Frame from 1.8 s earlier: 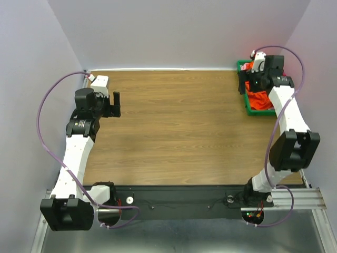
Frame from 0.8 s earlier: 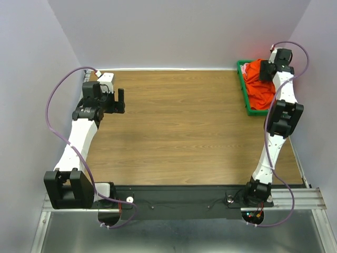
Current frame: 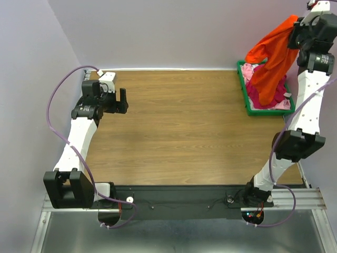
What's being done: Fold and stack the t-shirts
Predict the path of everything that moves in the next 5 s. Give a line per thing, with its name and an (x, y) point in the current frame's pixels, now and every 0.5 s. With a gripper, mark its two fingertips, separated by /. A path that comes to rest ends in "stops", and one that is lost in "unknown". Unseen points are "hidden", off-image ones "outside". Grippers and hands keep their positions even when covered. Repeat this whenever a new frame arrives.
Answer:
orange t-shirt: (273, 59) (223, 94) (187, 121) (183, 123) (182, 123) (184, 124) (181, 123) (172, 120) (176, 121) (180, 121) (183, 121)
robot's left gripper: (111, 103)/(127, 105) (111, 90)/(127, 93) (117, 98)/(131, 104) (147, 126)/(155, 133) (135, 117)/(135, 117) (137, 116)/(146, 122) (148, 129)/(148, 129) (123, 98)/(133, 102) (136, 130)/(143, 136) (120, 129)/(120, 129) (132, 124)/(142, 131)
robot's right gripper: (290, 32)/(290, 32) (220, 53)/(220, 53) (181, 116)/(192, 107) (206, 128)/(217, 125) (214, 127)/(214, 127) (216, 129)/(216, 129) (219, 130)/(219, 130) (217, 131)/(217, 131) (218, 130)/(218, 130) (225, 119)/(225, 119) (226, 122)/(226, 122)

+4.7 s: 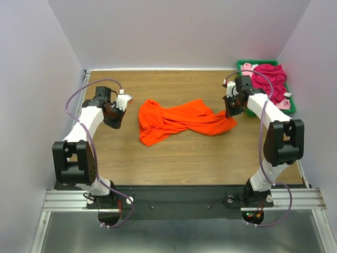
orange t-shirt: (182, 121) (183, 121) (180, 123) (178, 133) (177, 140) stops
robot's left gripper: (119, 127)/(120, 127) (139, 127)/(148, 133) (129, 129)/(129, 129) (117, 130)/(117, 130) (115, 119)/(120, 123) (119, 125)/(123, 130) (120, 126)/(125, 130) (120, 125)/(125, 130) (121, 125)/(125, 130) (132, 130)/(135, 138) (128, 131)/(130, 142)
robot's right gripper: (227, 117)/(227, 117) (226, 123)/(226, 123) (230, 123)/(230, 123) (232, 143)/(232, 143) (222, 130)/(231, 127) (208, 132)/(212, 130) (206, 141)/(211, 140) (203, 142)/(207, 142) (203, 142)/(203, 142) (203, 138)/(203, 138) (203, 138)/(203, 138)

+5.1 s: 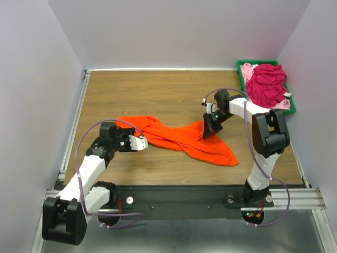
orange t-shirt: (177, 140) (177, 140) (177, 140) (177, 140) (177, 140) (177, 134) (174, 116) (172, 91) (165, 69) (171, 89) (182, 113)
robot's left gripper: (129, 131)/(131, 141) (133, 130)/(134, 140) (132, 130)/(132, 138) (131, 130)/(131, 130) (132, 130)/(132, 132) (125, 111)/(125, 111) (103, 81)/(103, 81) (93, 58)/(93, 58) (66, 37)/(66, 37) (58, 52)/(58, 52) (36, 73)/(36, 73)
robot's right gripper: (203, 138)/(203, 138) (204, 138)/(204, 138) (204, 138)/(204, 138) (204, 138)/(204, 138) (205, 138)/(205, 138) (210, 128)/(210, 128) (232, 94)/(232, 94) (244, 65)/(244, 65) (274, 29)/(274, 29) (282, 40)/(282, 40) (334, 31)/(334, 31)

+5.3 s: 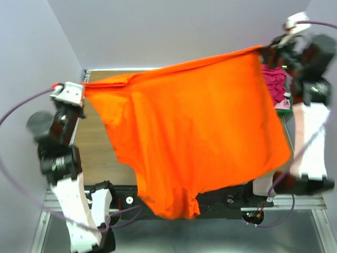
orange t-shirt: (189, 126) (175, 139) (166, 134) (162, 124) (161, 123) (161, 123) (167, 133) (168, 137) stops
robot's left gripper: (81, 88)/(81, 88) (103, 121)/(103, 121) (102, 100)/(102, 100) (105, 85)/(108, 85) (106, 95)/(111, 96) (122, 136)/(126, 138) (116, 137)/(119, 140) (120, 105)/(126, 110) (125, 91)/(131, 95) stops
robot's right gripper: (263, 46)/(263, 46) (211, 91)/(211, 91) (210, 82)/(210, 82) (206, 83)/(218, 79) (218, 92)/(224, 89) (220, 117)/(222, 116) (230, 142)/(232, 141) (226, 123)/(229, 121) (220, 112)/(223, 110) (220, 114)/(223, 112) (221, 113)/(221, 113)

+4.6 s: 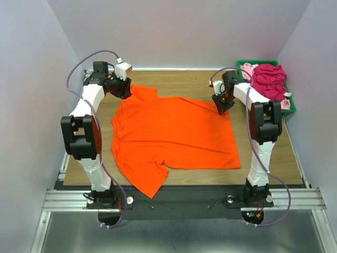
robot's left gripper: (125, 91)/(131, 95) (124, 90)/(130, 93) (124, 84)/(131, 86) (125, 84)/(131, 86) (127, 87)/(134, 87) (128, 82)/(133, 82) (130, 83)/(134, 83) (133, 84)/(133, 84) (130, 66)/(130, 66) (130, 83)/(130, 83) (125, 89)/(125, 89)
robot's right gripper: (220, 114)/(223, 112) (221, 113)/(221, 113) (222, 106)/(223, 106) (222, 104)/(222, 104) (223, 102)/(223, 102) (223, 102)/(223, 102) (222, 104)/(222, 104) (223, 103)/(223, 103) (226, 97)/(226, 97) stops

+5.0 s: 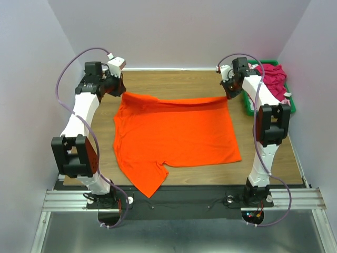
orange t-shirt: (170, 139) (170, 143) (170, 144) stops
robot's left gripper: (125, 89)/(125, 89) (125, 117)/(125, 117) (132, 132)/(132, 132) (134, 134)/(134, 134) (134, 136)/(134, 136) (125, 123)/(131, 128) (111, 106)/(117, 108) (113, 110)/(119, 112) (116, 113)/(118, 114) stops
robot's right gripper: (229, 98)/(229, 98) (230, 108)/(230, 108) (230, 116)/(230, 116) (230, 121)/(230, 121) (231, 121)/(231, 121) (227, 120)/(235, 113) (224, 105)/(229, 102) (223, 110)/(229, 107) (224, 110)/(228, 107) (223, 110)/(229, 106) (224, 112)/(228, 109)

